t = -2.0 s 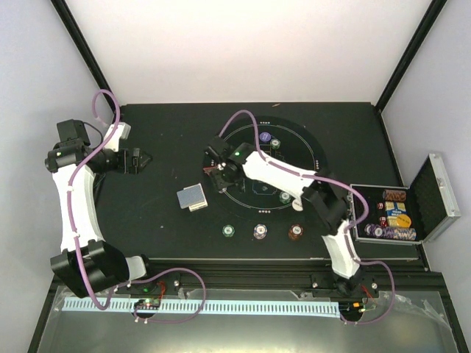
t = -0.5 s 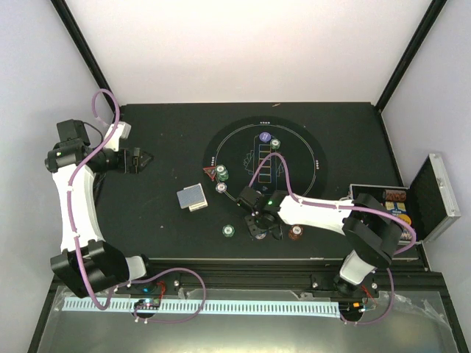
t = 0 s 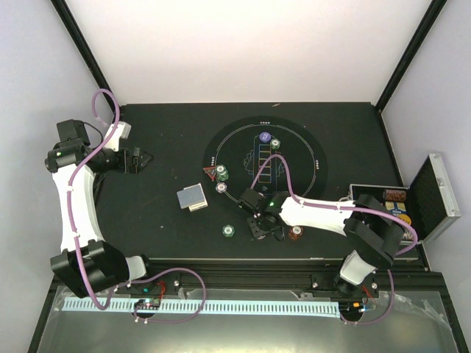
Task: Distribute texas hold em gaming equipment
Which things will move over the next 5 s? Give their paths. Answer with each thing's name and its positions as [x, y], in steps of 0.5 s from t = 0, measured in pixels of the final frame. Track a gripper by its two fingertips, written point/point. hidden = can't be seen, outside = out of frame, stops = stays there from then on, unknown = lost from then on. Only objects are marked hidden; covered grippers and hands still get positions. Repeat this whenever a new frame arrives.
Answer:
purple and white poker chips: [260, 231] [260, 231] hidden hidden [289, 141] [286, 138] stops
robot's right gripper: [254, 230]/[267, 225] [256, 229]/[266, 225] [250, 201]/[261, 197] [277, 135]/[287, 135] [286, 139]/[295, 140] [281, 136]/[293, 138] [284, 124]/[302, 126] [251, 212]/[272, 205] [250, 233]/[271, 226] [253, 235]/[269, 229] [254, 235]/[267, 230]

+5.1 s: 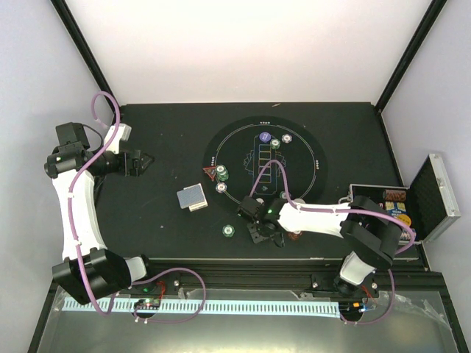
purple and white poker chips: hidden hidden [259, 232] hidden [300, 186] [300, 185] hidden [300, 185] stops
robot's right gripper: [255, 235]/[267, 230] [254, 233]/[264, 229] [260, 210]/[271, 206] [297, 181]/[308, 181] [295, 186]/[306, 186] [294, 185]/[311, 185] [282, 194]/[303, 193] [287, 225]/[309, 224] [289, 227]/[304, 227] stops

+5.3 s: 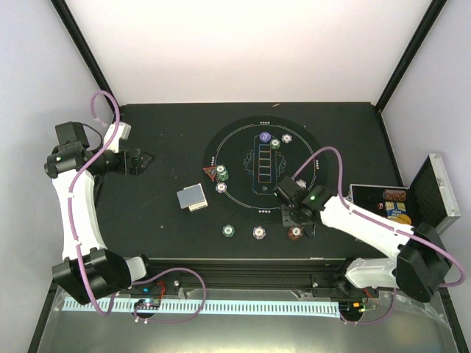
robot's right gripper: [287, 218]/[299, 217] [252, 177]/[263, 175] [232, 175]/[242, 172] [231, 181]/[241, 178] [232, 170]/[247, 165] [274, 208]/[294, 204] [285, 224]/[306, 221] [285, 227]/[305, 225] [288, 228]/[303, 227] stops

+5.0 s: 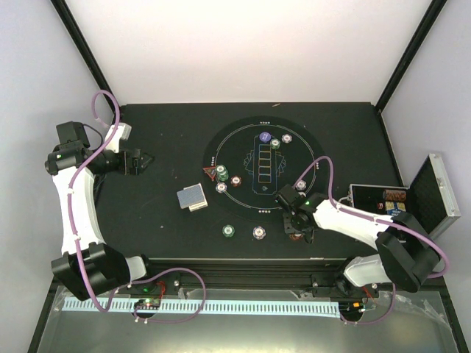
red-brown poker chips: [295, 232] [295, 232] [295, 232] hidden hidden hidden [291, 215] [273, 168] [256, 152] [262, 150] [261, 150]
robot's right gripper: [291, 227]/[301, 226] [284, 217]/[300, 216] [286, 228]/[309, 227] [288, 232]/[306, 232] [289, 233]/[304, 233] [291, 233]/[302, 233] [287, 222]/[299, 222] [266, 160]/[277, 160] [251, 152]/[260, 152] [257, 149]/[267, 149] [255, 140]/[270, 140]

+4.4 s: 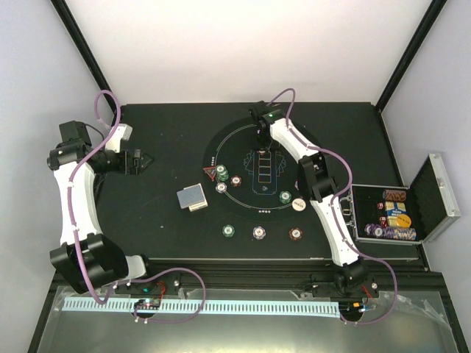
robot's left gripper: [133, 156]/[153, 159] [133, 156]/[153, 160] [132, 157]/[153, 160] [133, 157]/[153, 161] [133, 157]/[153, 161] [133, 157]/[154, 161] [133, 157]/[154, 161] [133, 157]/[154, 161] [133, 157]/[154, 161] [133, 158]/[154, 162] [141, 172]/[159, 180]
robot's right gripper: [257, 149]/[267, 149] [255, 142]/[269, 142] [262, 181]/[282, 178] [285, 232]/[306, 231] [285, 233]/[302, 233] [288, 234]/[301, 233] [289, 233]/[302, 233] [289, 234]/[302, 233] [289, 230]/[300, 229] [302, 189]/[313, 190] [313, 179]/[323, 181]

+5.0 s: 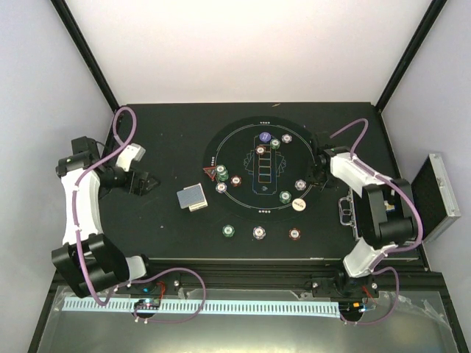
blue-backed deck of cards: [191, 196] [191, 196] [191, 196] [191, 196] [191, 196] [191, 196] [191, 196] [190, 196] [189, 197] [174, 207] [172, 207]
robot's left gripper: [142, 174]/[160, 182] [158, 187]/[172, 202] [175, 192]/[184, 213] [178, 187]/[186, 209] [179, 190]/[185, 212] [181, 191]/[186, 212] [181, 190]/[186, 212] [181, 182]/[185, 204] [181, 185]/[185, 208] [182, 187]/[185, 209] [172, 179]/[183, 200]
robot's right gripper: [312, 180]/[322, 183] [305, 180]/[324, 185] [278, 192]/[300, 193] [267, 213]/[290, 214] [266, 211]/[288, 213] [266, 212]/[288, 214] [266, 213]/[287, 215] stops

